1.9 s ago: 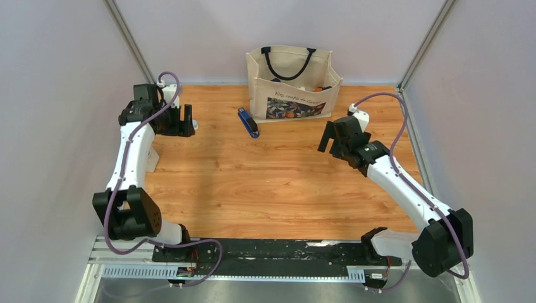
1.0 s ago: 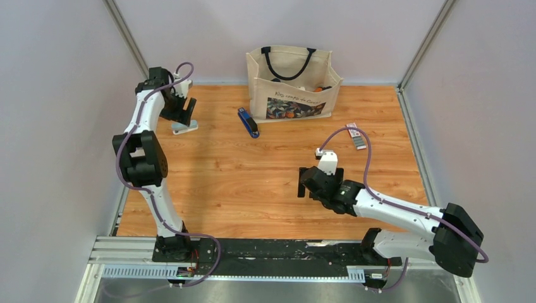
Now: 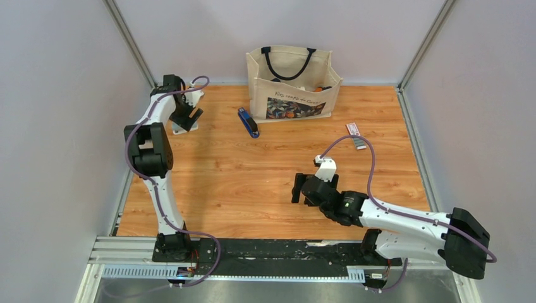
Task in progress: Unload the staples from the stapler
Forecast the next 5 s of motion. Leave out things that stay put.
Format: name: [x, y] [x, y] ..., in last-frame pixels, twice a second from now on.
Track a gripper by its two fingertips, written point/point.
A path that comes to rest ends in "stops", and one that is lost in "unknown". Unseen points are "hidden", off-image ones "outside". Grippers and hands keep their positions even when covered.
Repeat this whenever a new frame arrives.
light blue and white stapler: [185, 127] [184, 128] [190, 138] [209, 164] [223, 178] [226, 177] stops
robot's left gripper: [175, 120]/[189, 130] [180, 125]/[189, 131] [188, 139]/[193, 143] [205, 169]/[210, 173] [216, 181]/[227, 185] [217, 173]/[233, 177] [181, 148]/[201, 152] [178, 161]/[197, 164] [174, 163]/[193, 167] [174, 170]/[192, 174] [174, 170]/[193, 176]
robot's right gripper: [293, 191]/[317, 191] [292, 192]/[315, 192] [291, 193]/[315, 192] [293, 193]/[317, 193] [289, 197]/[313, 195] [268, 193]/[293, 190] [233, 185]/[251, 182] [213, 184]/[237, 183] [215, 183]/[237, 185] [218, 180]/[234, 183] [222, 180]/[233, 182]

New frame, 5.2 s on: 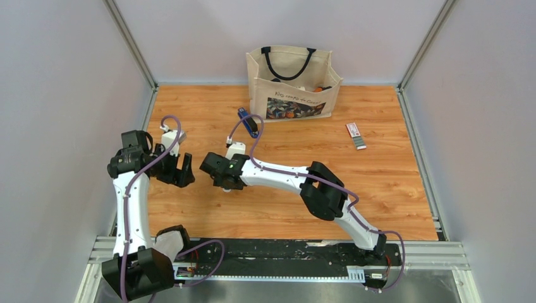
light blue and white stapler: [228, 177] [230, 176] [232, 176] [229, 174] [218, 168] [214, 167] [214, 166] [217, 167] [217, 171] [217, 176] [219, 180]
robot's left gripper: [176, 172]/[194, 179] [178, 175]/[195, 183] [177, 171]/[194, 179] [179, 169]/[194, 176] [194, 170]/[207, 181] [201, 175]/[210, 187] [205, 177]/[211, 185] [208, 180]/[209, 182] [206, 181]/[207, 182] [201, 178]/[202, 179] [200, 175]/[201, 177]
robot's right gripper: [223, 181]/[236, 183] [227, 175]/[236, 176] [229, 178]/[235, 178] [228, 177]/[235, 177] [214, 170]/[220, 172] [213, 169]/[218, 171] [211, 170]/[215, 173] [211, 171]/[216, 174] [212, 177]/[217, 179] [217, 186]/[221, 187] [219, 192]/[224, 191]

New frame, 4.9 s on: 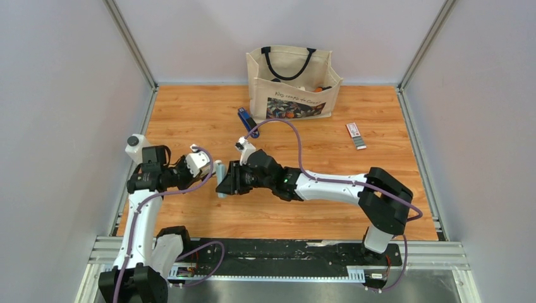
light blue and white stapler: [219, 178] [222, 184] [221, 185] [219, 185] [209, 184] stops
dark blue and black stapler: [248, 122] [248, 122] [248, 122] [248, 122] [248, 122] [248, 122] [248, 122] [248, 122] [248, 122] [248, 123] [253, 147]
robot's left gripper: [199, 176]/[200, 177] [200, 173]/[201, 175] [202, 168]/[209, 179] [185, 142]/[201, 149] [185, 144]/[202, 149] [181, 141]/[199, 143] [184, 149]/[201, 150] [184, 150]/[201, 153] [183, 151]/[200, 154] [182, 151]/[199, 154] [185, 152]/[202, 157]
robot's right gripper: [217, 190]/[222, 189] [221, 197]/[226, 195] [218, 186]/[224, 184] [222, 194]/[228, 192] [209, 193]/[221, 187] [217, 182]/[234, 174] [236, 127]/[257, 119] [246, 126]/[263, 120] [242, 123]/[255, 119] [249, 122]/[254, 120] [255, 141]/[260, 139]

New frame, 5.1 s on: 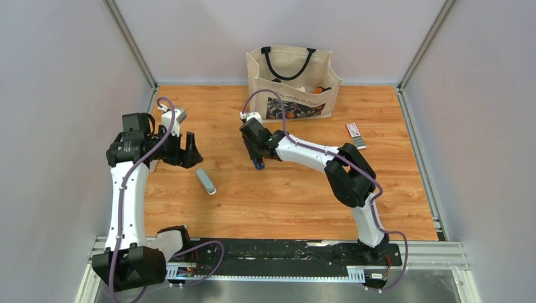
dark blue and black stapler: [254, 153] [255, 171] [255, 172] [255, 172] [254, 172] [253, 171] [253, 168] [252, 152] [247, 154] [241, 152] [242, 159]
robot's left gripper: [185, 153]/[202, 158] [185, 157]/[203, 163] [186, 162]/[204, 168] [187, 163]/[204, 170] [189, 164]/[206, 171] [193, 162]/[210, 169] [205, 165]/[220, 174] [228, 168]/[240, 178] [234, 170]/[243, 180] [234, 168]/[241, 177] [234, 174]/[236, 177]
robot's right gripper: [254, 152]/[259, 150] [253, 172]/[263, 169] [253, 171]/[264, 168] [253, 172]/[262, 169] [253, 173]/[260, 171] [252, 176]/[261, 173] [255, 176]/[261, 174] [251, 159]/[257, 160] [245, 161]/[251, 162] [239, 162]/[244, 164] [239, 163]/[244, 165]

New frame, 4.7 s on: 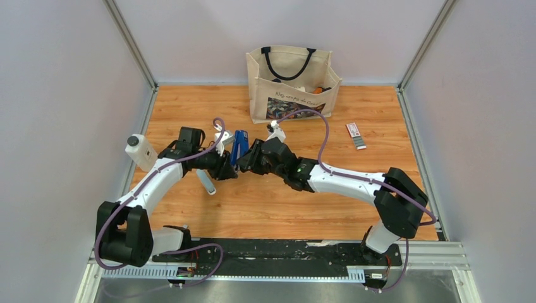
dark blue and black stapler: [240, 151] [245, 166] [252, 181] [252, 164] [251, 154] [251, 152] [250, 151] [252, 156] [256, 164] [262, 173] [262, 176]
robot's left gripper: [236, 172]/[238, 176] [231, 174]/[234, 177] [236, 168]/[237, 172] [237, 169]/[244, 183] [240, 173]/[247, 187] [239, 172]/[246, 184] [240, 175]/[241, 177] [232, 172]/[233, 175] [230, 166]/[231, 168] [235, 162]/[236, 164] [237, 160]/[237, 162]
robot's right gripper: [238, 161]/[243, 163] [242, 167]/[247, 168] [256, 192]/[261, 192] [256, 176]/[261, 176] [254, 170]/[259, 169] [252, 168]/[257, 168] [252, 168]/[257, 168] [252, 175]/[257, 175] [256, 188]/[261, 188] [262, 199]/[267, 198] [266, 208]/[271, 206]

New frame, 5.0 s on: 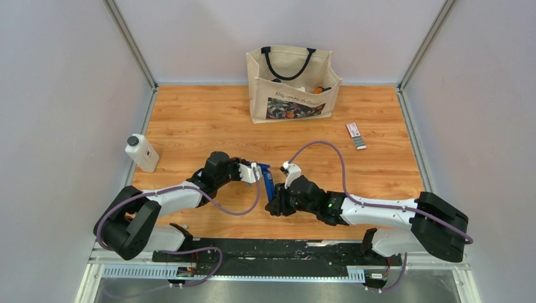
dark blue and black stapler: [262, 176] [263, 174] [272, 144] [261, 140] [257, 148] [256, 152] stops
robot's left gripper: [237, 158]/[238, 160] [238, 157]/[238, 159] [246, 152]/[250, 165] [222, 151]/[231, 163] [216, 154]/[226, 164] stops
robot's right gripper: [266, 208]/[271, 206] [267, 206]/[273, 204] [268, 158]/[274, 156] [265, 157]/[271, 155] [260, 158]/[265, 156] [259, 162]/[269, 156] [261, 148]/[278, 140] [345, 120]/[364, 128] [350, 122]/[367, 131] [355, 123]/[370, 132] [355, 125]/[369, 134]

